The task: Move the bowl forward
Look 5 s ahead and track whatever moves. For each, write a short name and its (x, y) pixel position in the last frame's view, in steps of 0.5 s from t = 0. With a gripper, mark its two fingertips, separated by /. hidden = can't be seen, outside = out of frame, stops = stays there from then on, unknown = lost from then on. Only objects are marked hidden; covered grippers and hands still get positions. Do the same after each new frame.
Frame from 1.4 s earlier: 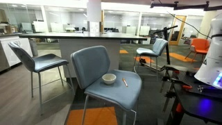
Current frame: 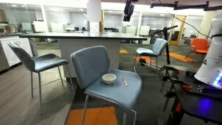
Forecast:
white bowl: (109, 79) (109, 79) (109, 79) (109, 79) (109, 79) (109, 79) (109, 79) (108, 80) (108, 82) (111, 85) (115, 86)
gripper: (127, 21)/(124, 21) (120, 42)/(115, 43) (117, 58)/(112, 60) (117, 68)/(111, 69) (117, 74)/(111, 75) (116, 77)/(111, 78) (114, 78)/(111, 79) (113, 79)/(113, 79) (112, 81)/(111, 81) (116, 83)/(115, 84) (120, 85)/(119, 85)

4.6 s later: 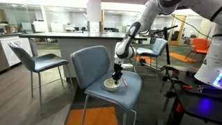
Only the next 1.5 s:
white bowl: (112, 85) (116, 86) stops
gripper: (116, 83)/(116, 84) (120, 86)/(120, 86) (122, 86)/(120, 86) (124, 80)/(119, 81)

